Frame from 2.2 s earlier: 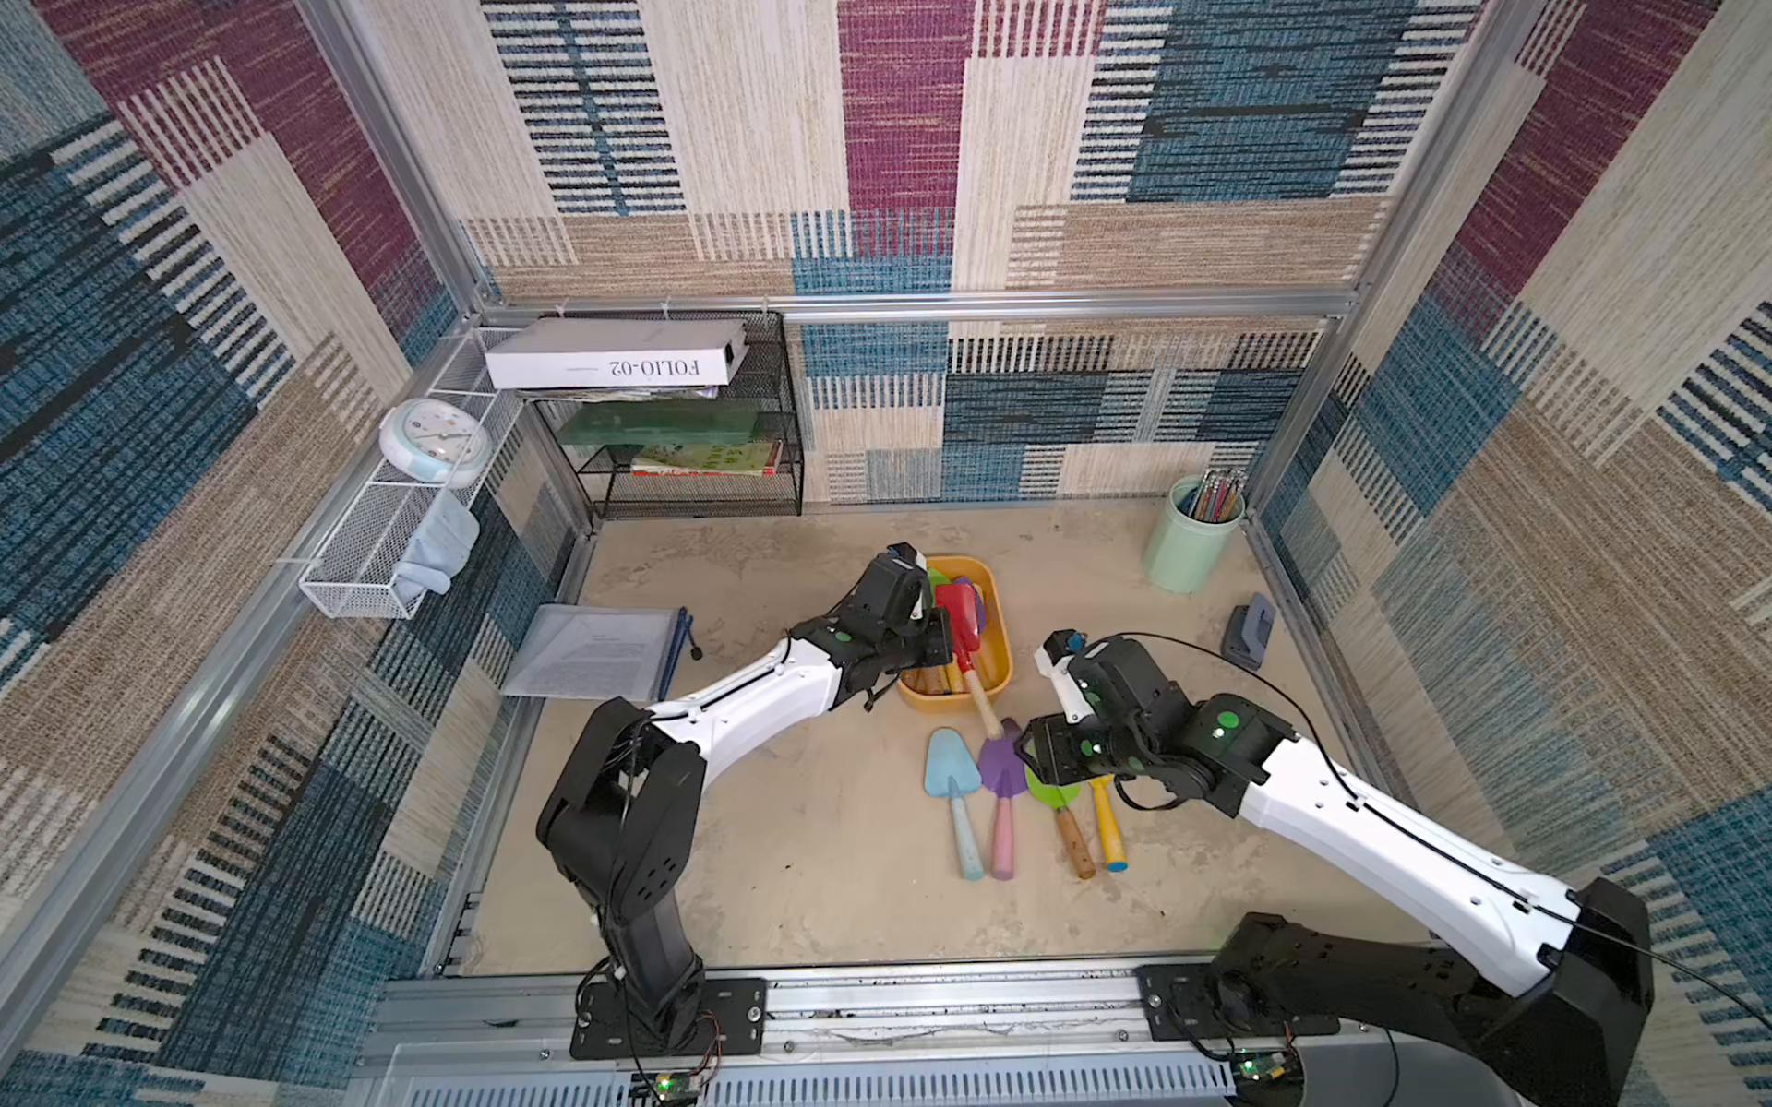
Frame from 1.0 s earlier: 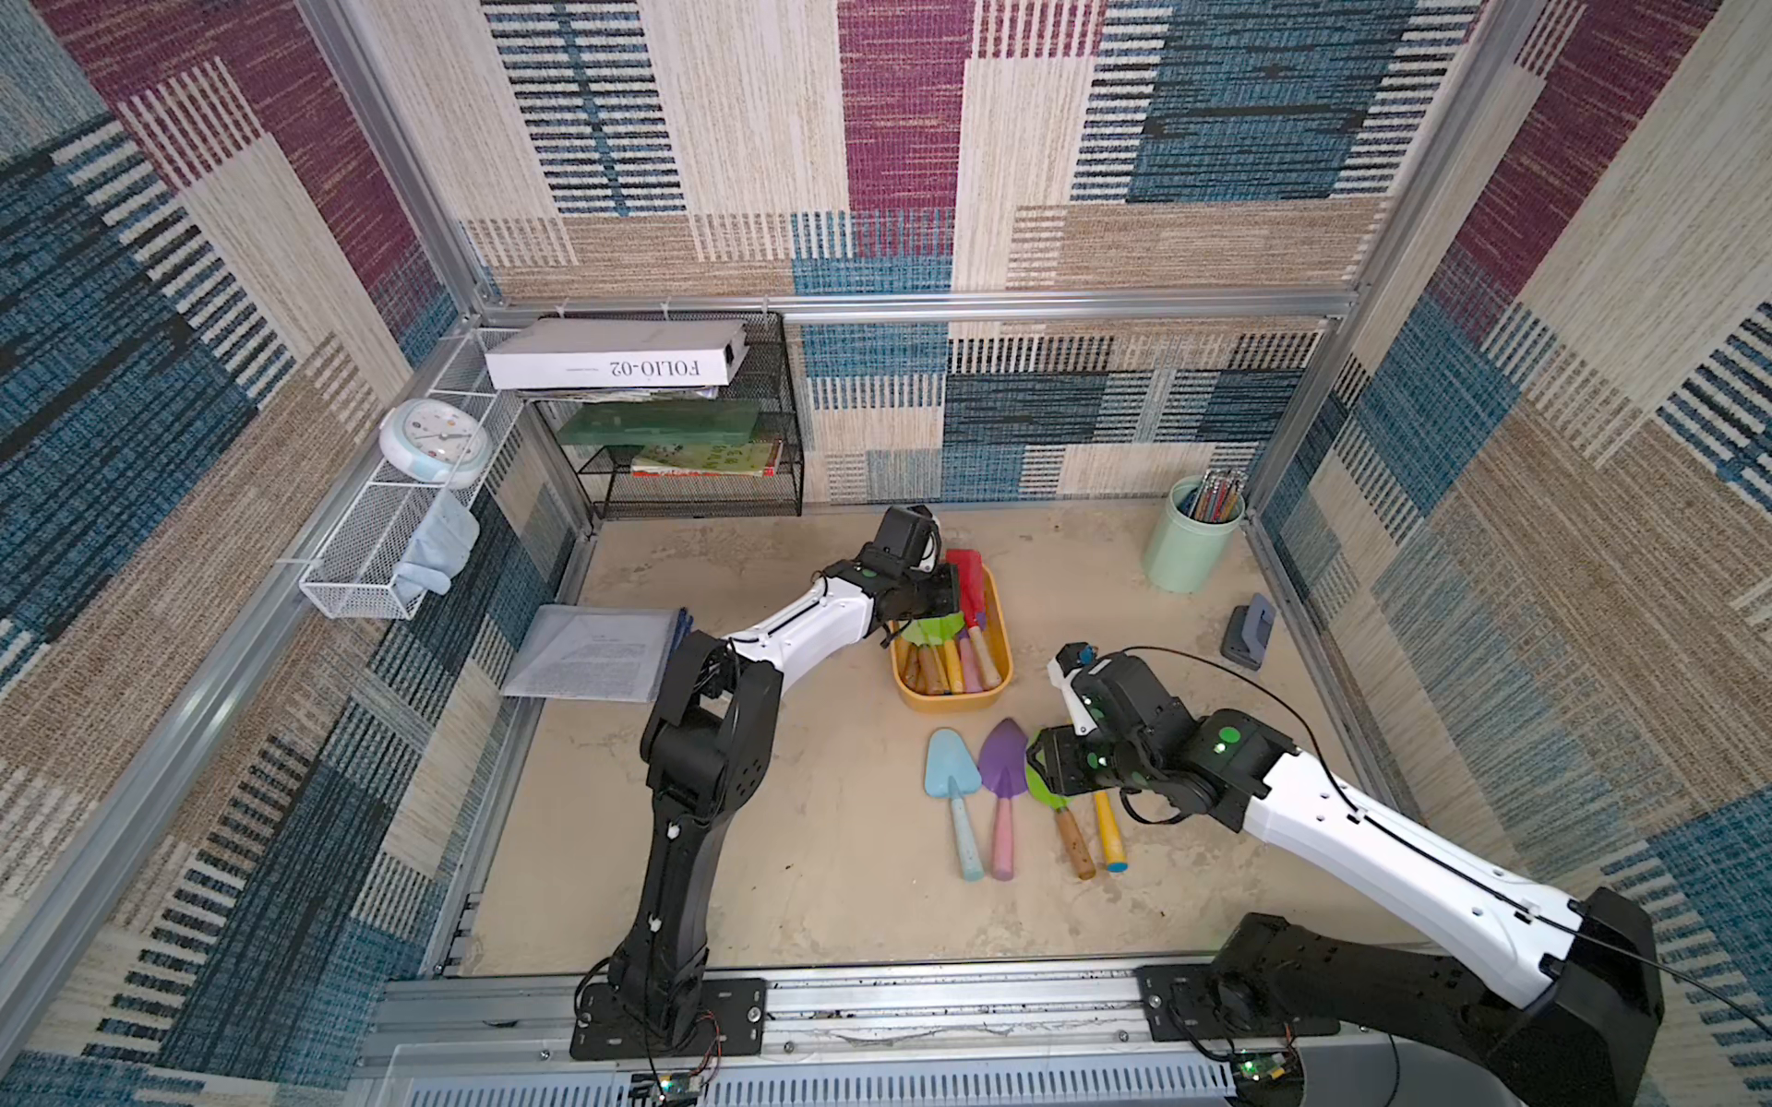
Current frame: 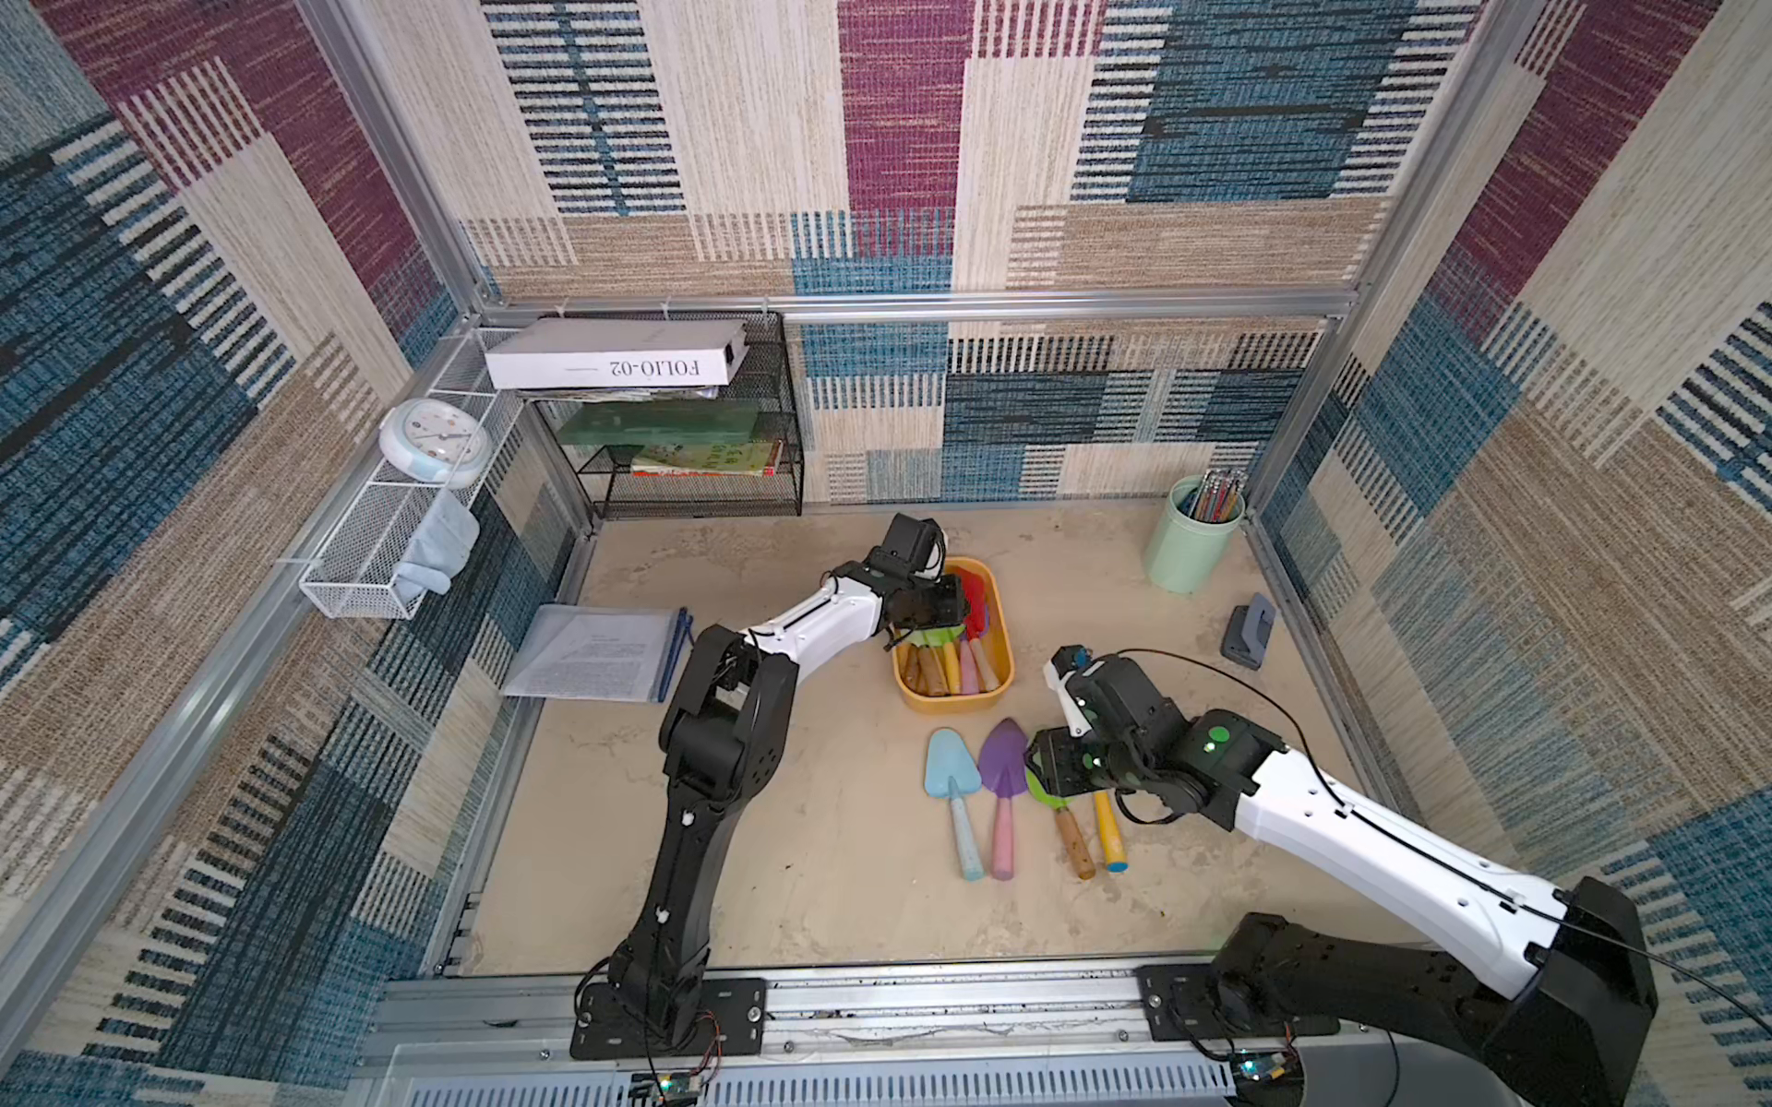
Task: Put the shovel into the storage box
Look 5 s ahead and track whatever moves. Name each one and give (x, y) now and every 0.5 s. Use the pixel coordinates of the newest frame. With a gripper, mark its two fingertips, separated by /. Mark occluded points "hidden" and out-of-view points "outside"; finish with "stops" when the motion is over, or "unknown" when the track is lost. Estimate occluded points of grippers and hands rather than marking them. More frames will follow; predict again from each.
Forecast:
yellow shovel: (1099, 780) (1099, 780) (1099, 780) (1099, 780) (1101, 780) (1106, 768) (1091, 728) (1049, 692) (1017, 677) stops
robot's left gripper: (955, 611)/(970, 609) (950, 607)/(971, 604) (934, 622)/(960, 620) (945, 638)/(976, 637) (938, 654)/(970, 655) (943, 675)/(975, 677) (950, 686)/(984, 686) (978, 691)/(1014, 692) (987, 686)/(1020, 688) (995, 683)/(1001, 683) (992, 682)/(1001, 682)
robot's right gripper: (1027, 759)/(1058, 754) (1031, 758)/(1063, 754) (1079, 777)/(1111, 780) (1100, 830)/(1132, 835) (1100, 846)/(1128, 851) (1104, 843)/(1120, 846) (1084, 800)/(1100, 801) (1052, 771)/(1069, 770) (1025, 763)/(1041, 760) stops

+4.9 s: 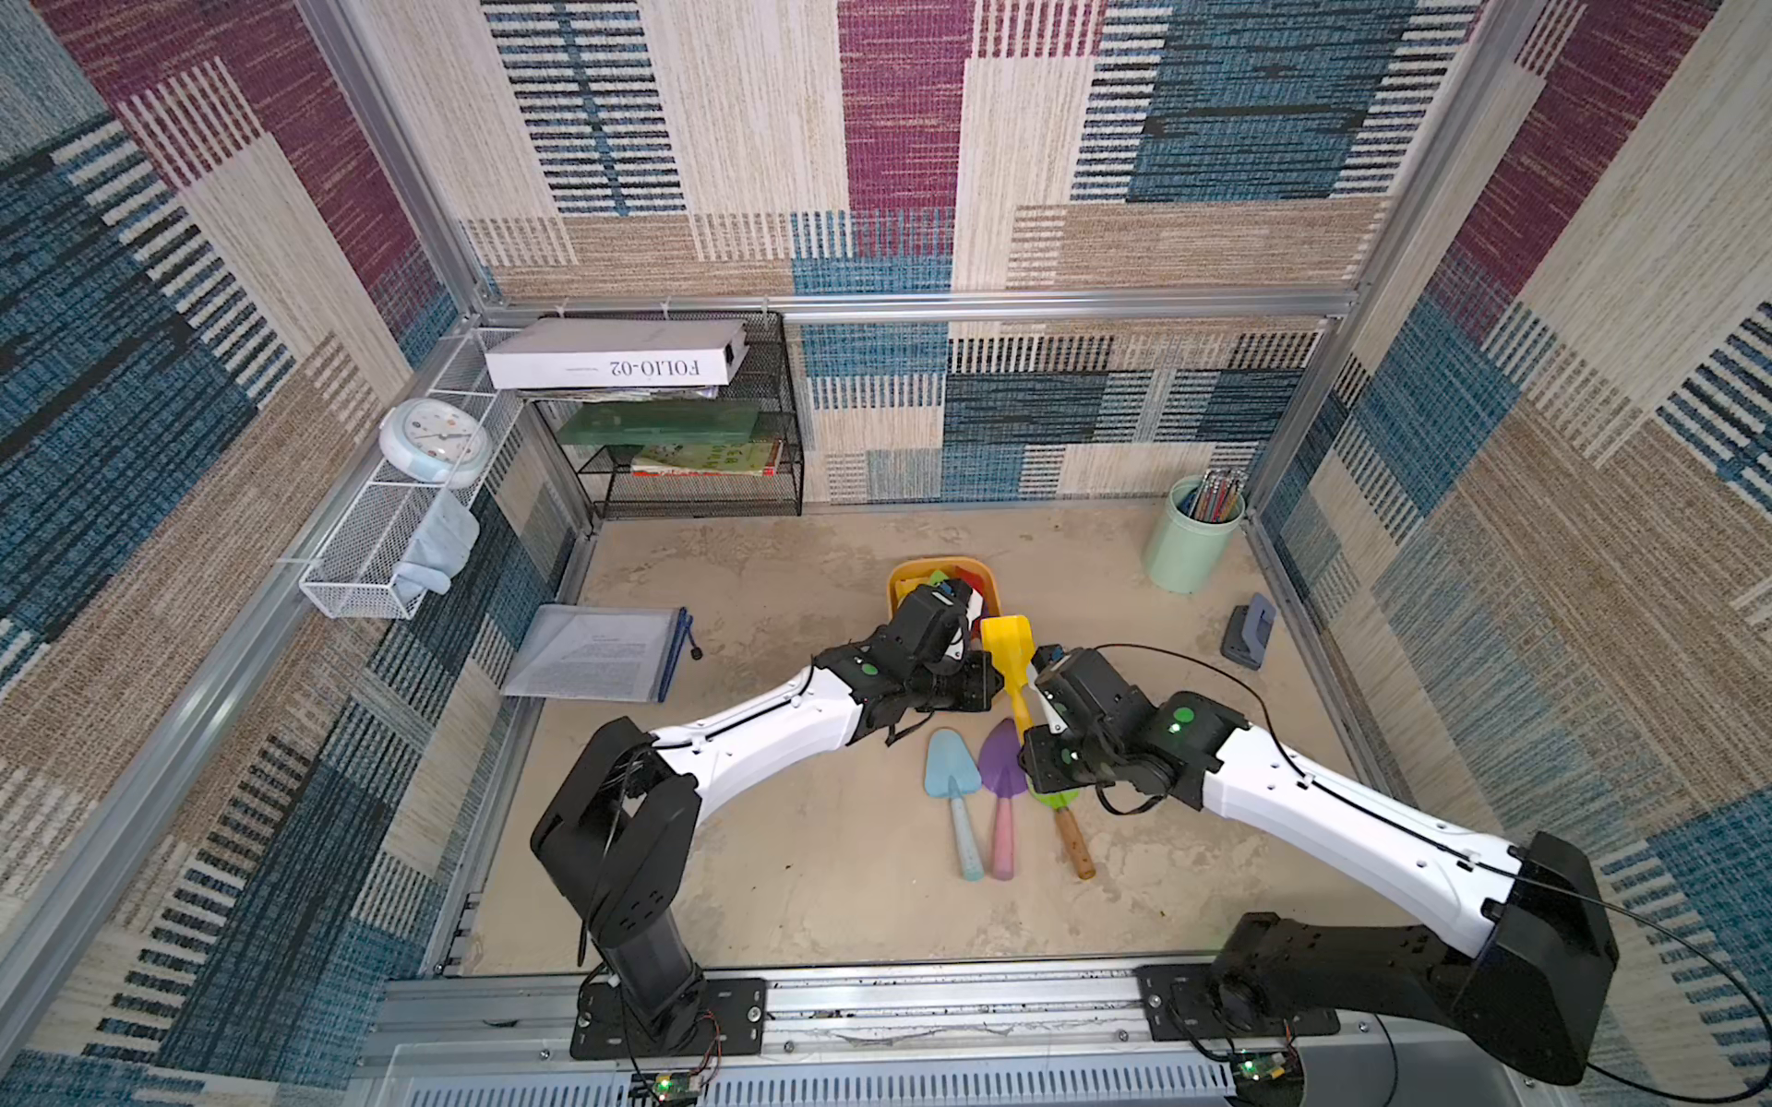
yellow shovel: (1016, 673) (1009, 673) (1013, 664) (963, 648) (939, 612) (939, 609) (941, 623) stops
robot's left gripper: (994, 682)/(1001, 682) (988, 675)/(995, 675) (995, 664)/(997, 663) (947, 634)/(950, 634) (923, 599)/(925, 599) (925, 594)/(927, 594) (928, 612)/(930, 612) (921, 615)/(942, 611) (915, 600)/(941, 597) (915, 597)/(942, 596) (928, 628)/(962, 628)
robot's right gripper: (1022, 761)/(1037, 759) (1018, 764)/(1034, 761) (1015, 760)/(1033, 757) (1016, 754)/(1047, 748) (1017, 759)/(1048, 754) (1018, 762)/(1048, 758) (1019, 764)/(1049, 761) (1018, 766)/(1048, 762) (1023, 765)/(1055, 763) (1062, 816)/(1098, 818) (1060, 835)/(1098, 839)

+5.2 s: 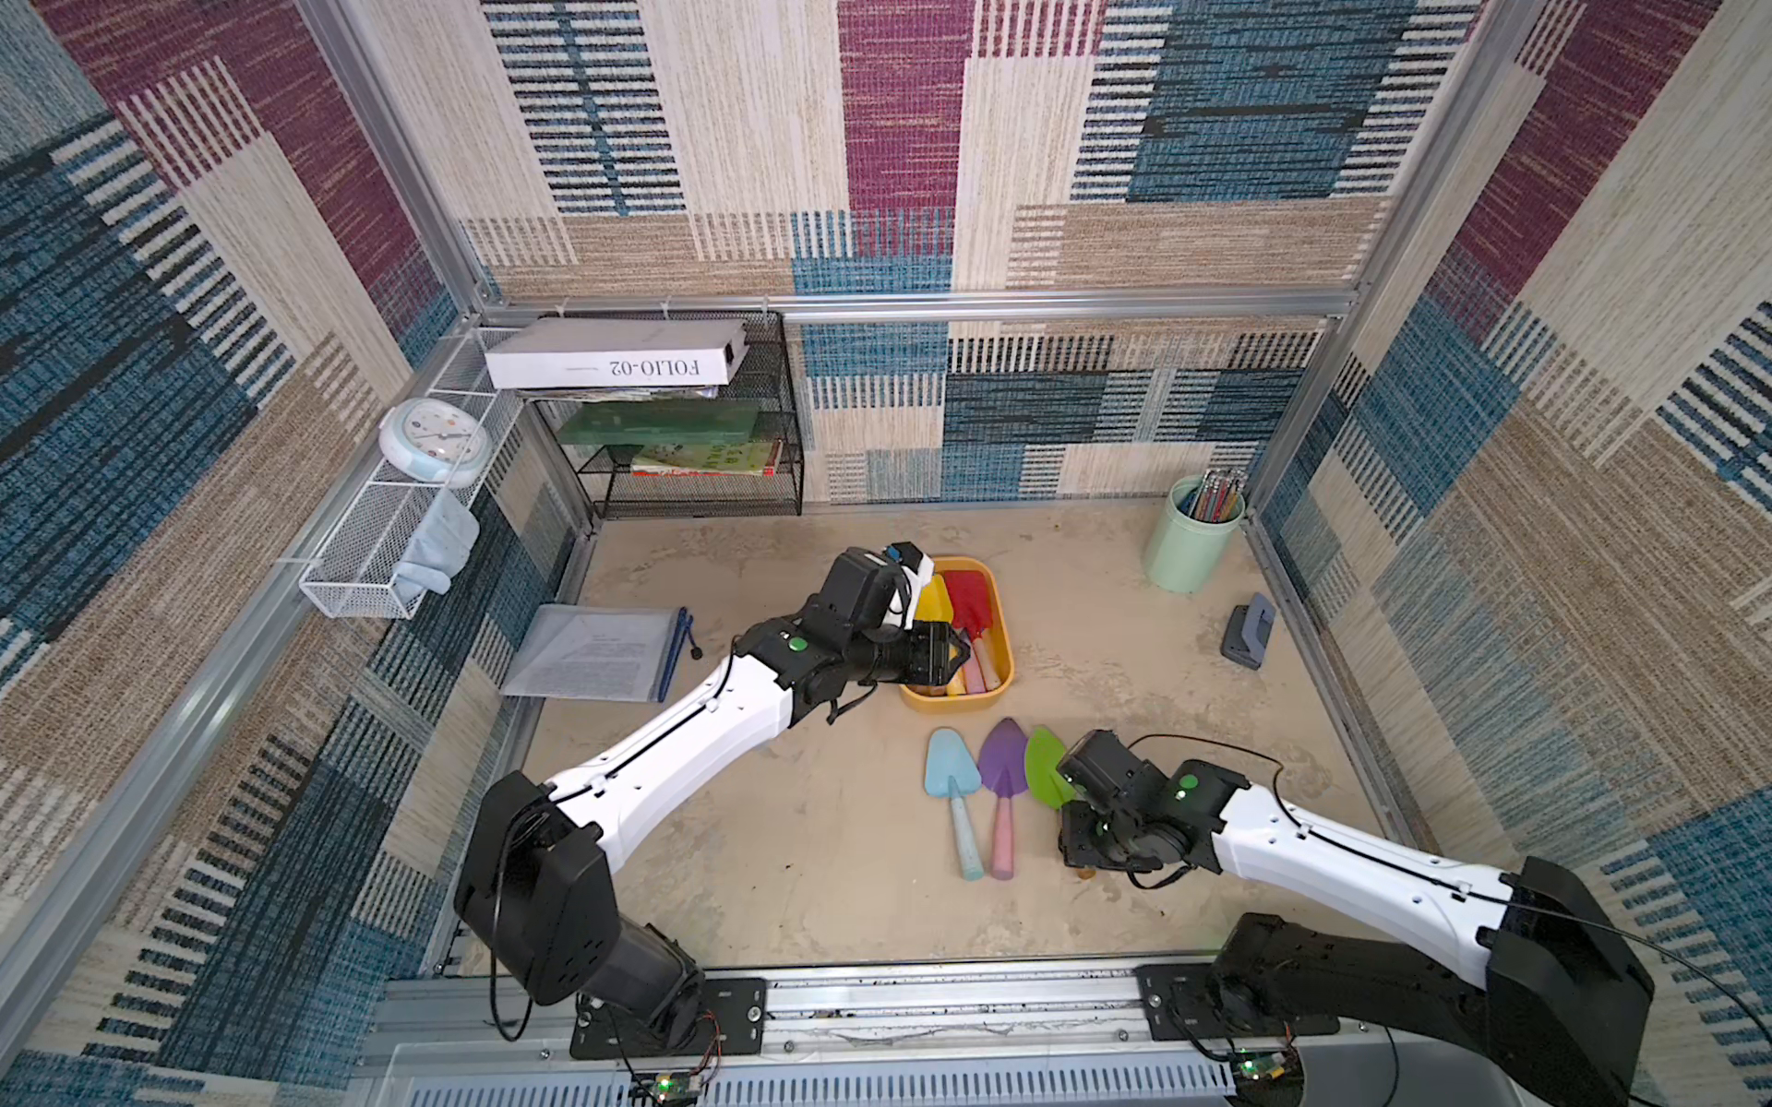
green shovel with wooden handle: (1058, 789) (1058, 789) (1062, 766) (1046, 723) (1027, 708) (1019, 701) (1002, 695) (982, 656) (962, 617) stops
robot's left gripper: (934, 651)/(968, 653) (936, 690)/(971, 692) (941, 701)/(976, 703) (967, 699)/(1001, 699) (983, 694)/(1011, 694) (999, 691)/(1000, 691) (987, 680)/(988, 680) (959, 620)/(960, 620) (945, 596)/(946, 596) (942, 594)/(943, 594) (942, 613)/(943, 613)
robot's right gripper: (1062, 845)/(1100, 848) (1061, 847)/(1085, 849) (1064, 833)/(1078, 834) (1049, 785)/(1063, 784) (1029, 770)/(1042, 767) (1025, 769)/(1038, 766) (1010, 760)/(1040, 754) (1020, 759)/(1052, 754) stops

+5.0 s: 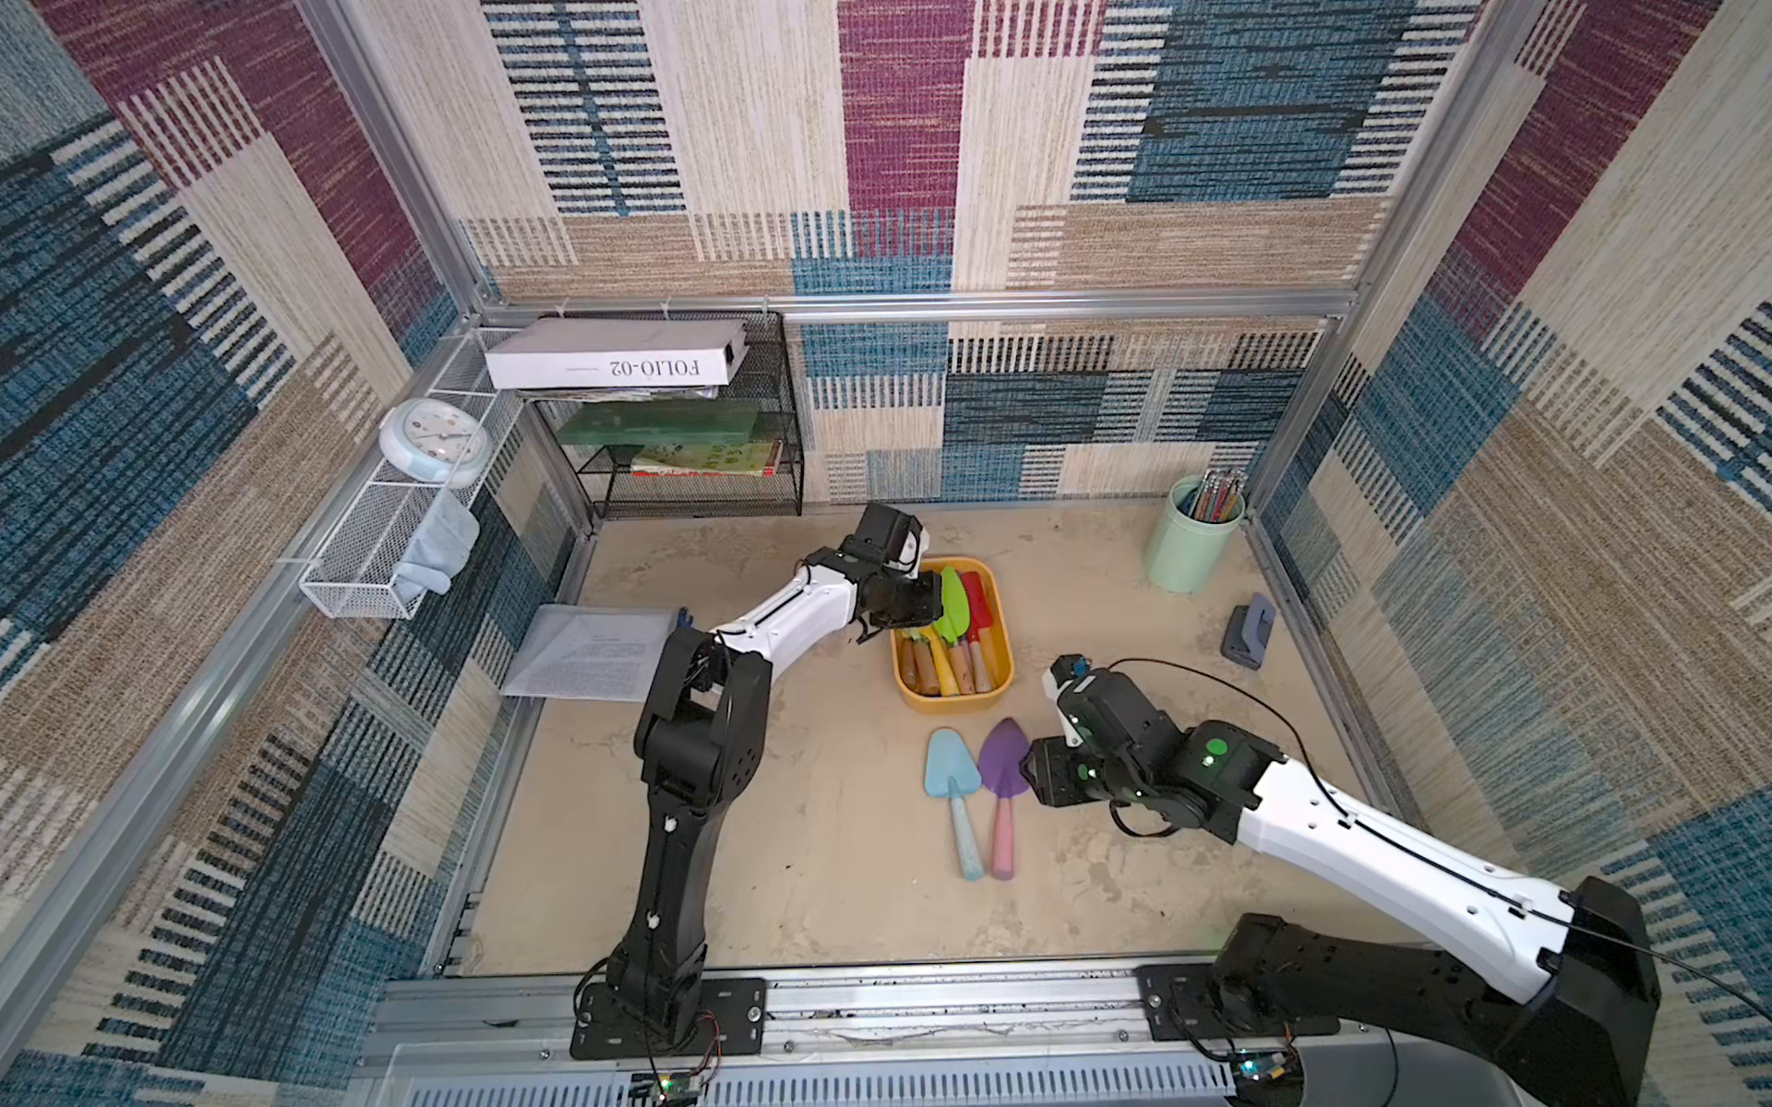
purple shovel with pink handle: (1002, 786) (1002, 786) (1002, 786) (1002, 786) (1002, 786) (1003, 781) (1004, 770) (1001, 757) (984, 738) (974, 723) (980, 717)
robot's left gripper: (942, 613)/(943, 613) (932, 622)/(949, 620) (926, 604)/(946, 603) (915, 592)/(945, 591) (902, 636)/(935, 634) (892, 672)/(926, 671) (896, 690)/(930, 689) (914, 710)/(946, 708) (940, 706)/(971, 705) (957, 706)/(969, 706) (971, 692)/(973, 692)
robot's right gripper: (1022, 768)/(1054, 764) (1021, 769)/(1053, 765) (1019, 769)/(1051, 765) (1018, 776)/(1054, 773) (1001, 814)/(1039, 813) (986, 845)/(1022, 844) (995, 842)/(1010, 842) (1004, 809)/(1020, 808) (982, 790)/(998, 787) stops

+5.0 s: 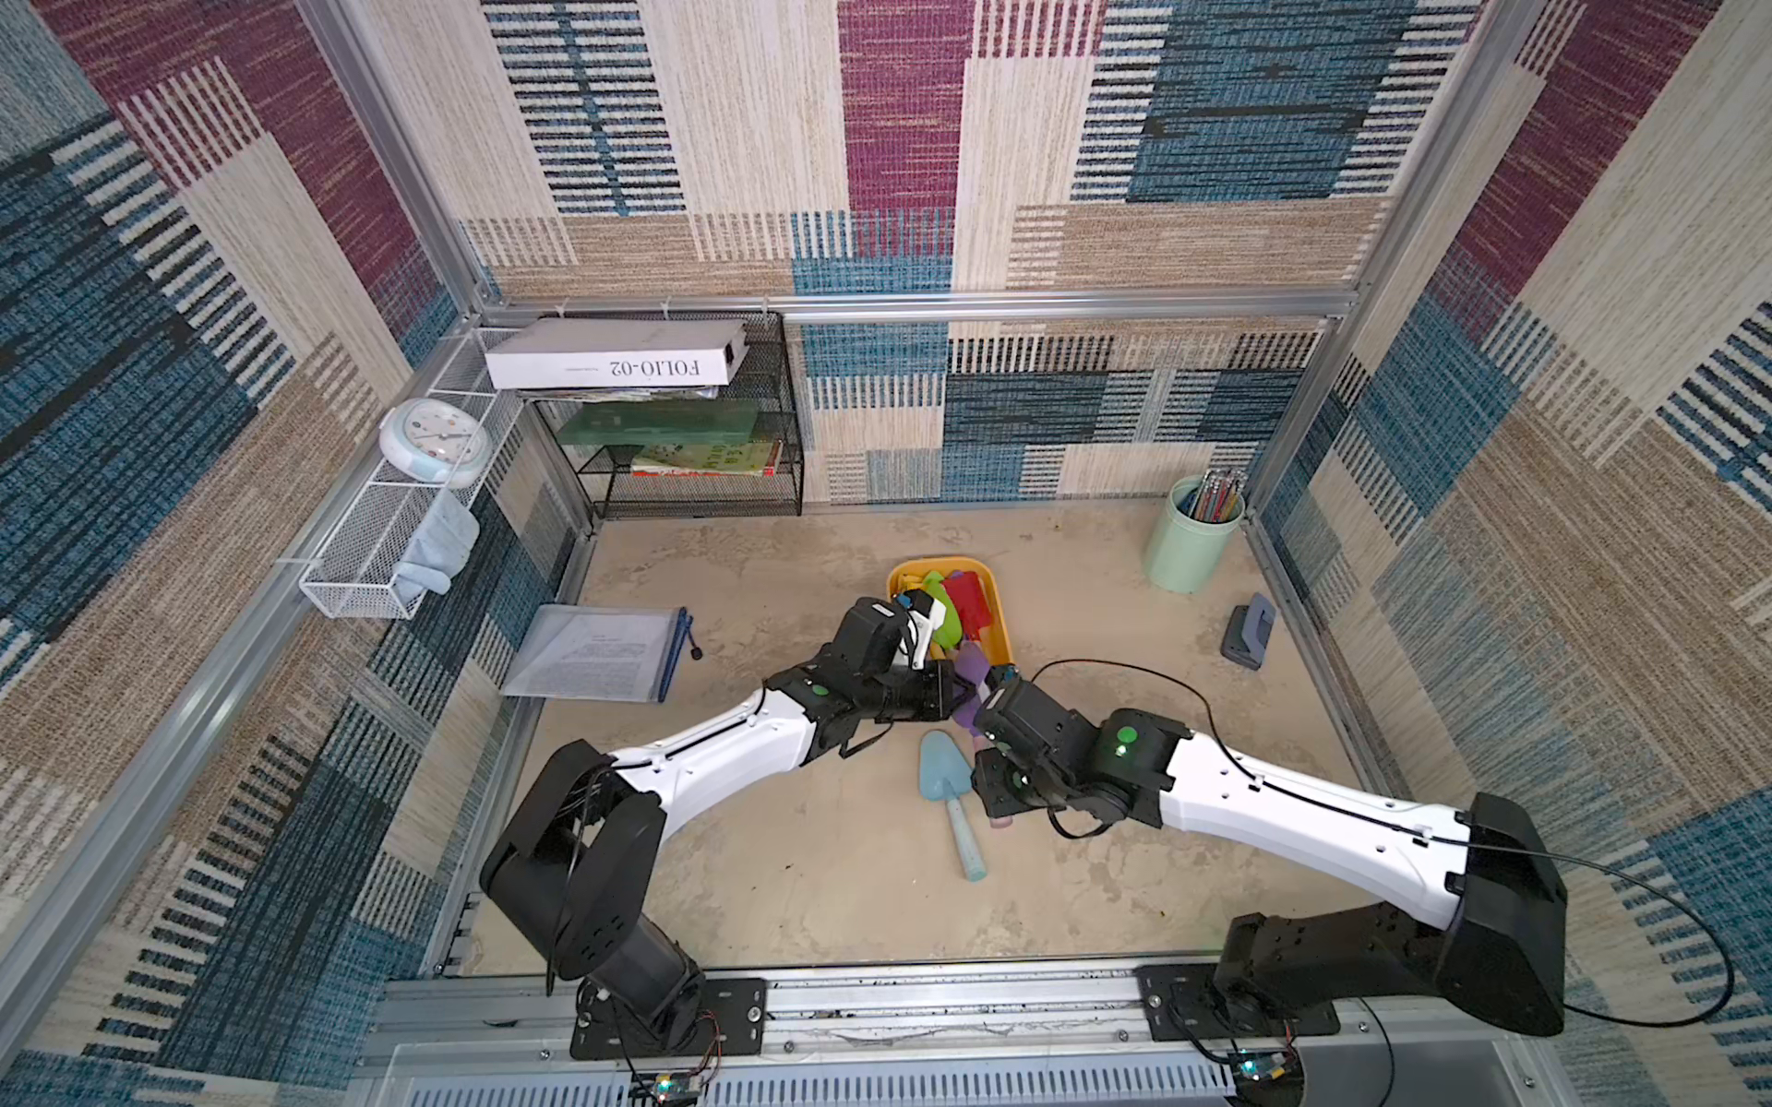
purple shovel with pink handle: (980, 717) (977, 667) (972, 606) (969, 587) (971, 603) (969, 618) stops
robot's left gripper: (971, 692)/(973, 692) (969, 643)/(970, 643) (960, 586)/(962, 585) (961, 566)/(962, 566) (963, 585)/(964, 585) (959, 600)/(965, 600) (945, 606)/(966, 606) (924, 593)/(949, 593) (925, 699)/(958, 700) (933, 827)/(973, 828) (936, 847)/(980, 843)
robot's right gripper: (975, 782)/(1001, 776) (991, 761)/(1030, 756) (1016, 770)/(1054, 767) (1026, 771)/(1064, 770) (1029, 774)/(1068, 773) (1024, 776)/(1063, 774) (1020, 773)/(1057, 772) (1013, 780)/(1050, 777) (1024, 767)/(1061, 767) (1046, 755)/(1083, 755) (1055, 759)/(1092, 757)

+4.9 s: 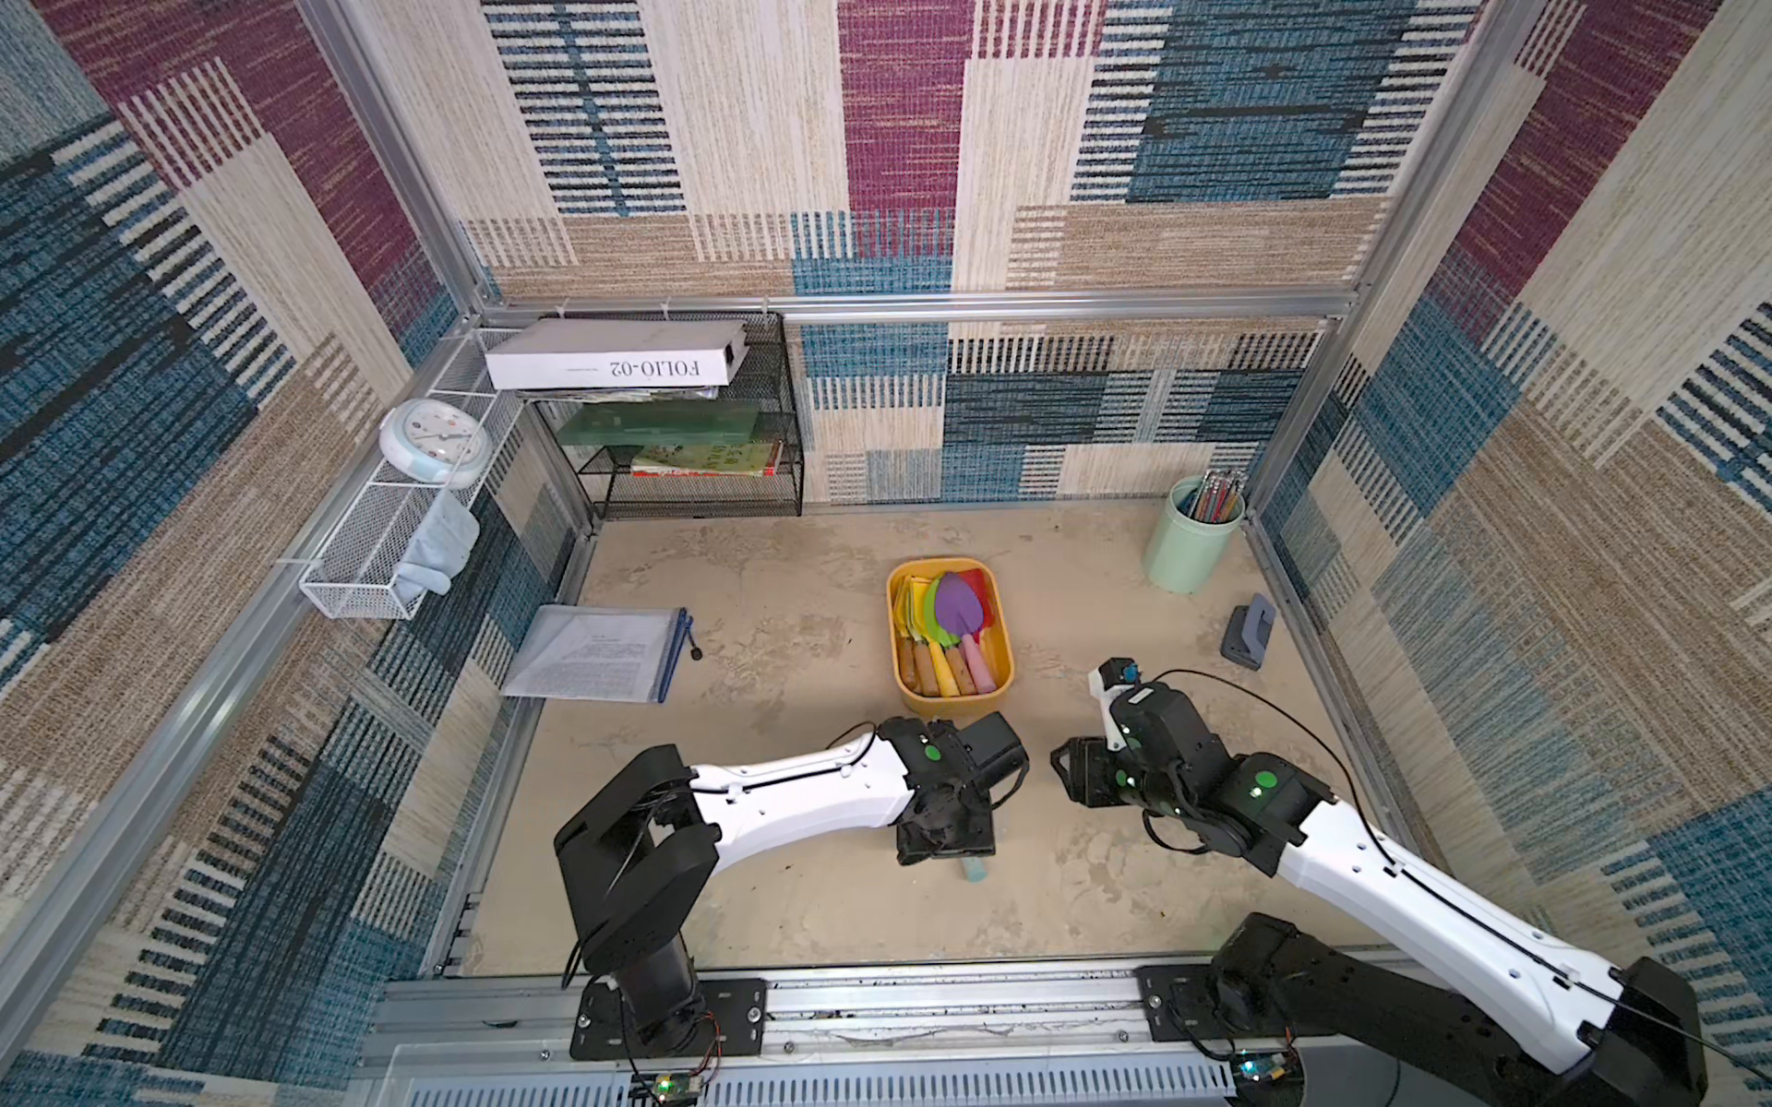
light blue shovel: (952, 789) (953, 789) (958, 792) (955, 803) (975, 775) (989, 750) (996, 742) (994, 684) (961, 628) stops
robot's left gripper: (937, 847)/(981, 844) (951, 846)/(994, 841) (956, 851)/(981, 848) (949, 861)/(963, 859) (964, 839)/(982, 840) (977, 812)/(995, 814) (983, 808)/(1002, 810) (982, 803)/(1000, 804) (975, 781)/(1029, 787) (924, 747)/(991, 757) (851, 717)/(917, 717)
robot's right gripper: (1054, 758)/(1090, 756) (1056, 760)/(1092, 758) (1057, 765)/(1093, 763) (1059, 763)/(1094, 761) (1036, 752)/(1068, 751) (1012, 738)/(1043, 736) (1011, 725)/(1023, 724) (1014, 714)/(1014, 714) (1012, 702)/(1013, 702) (1002, 640)/(1002, 640) (964, 607)/(964, 607)

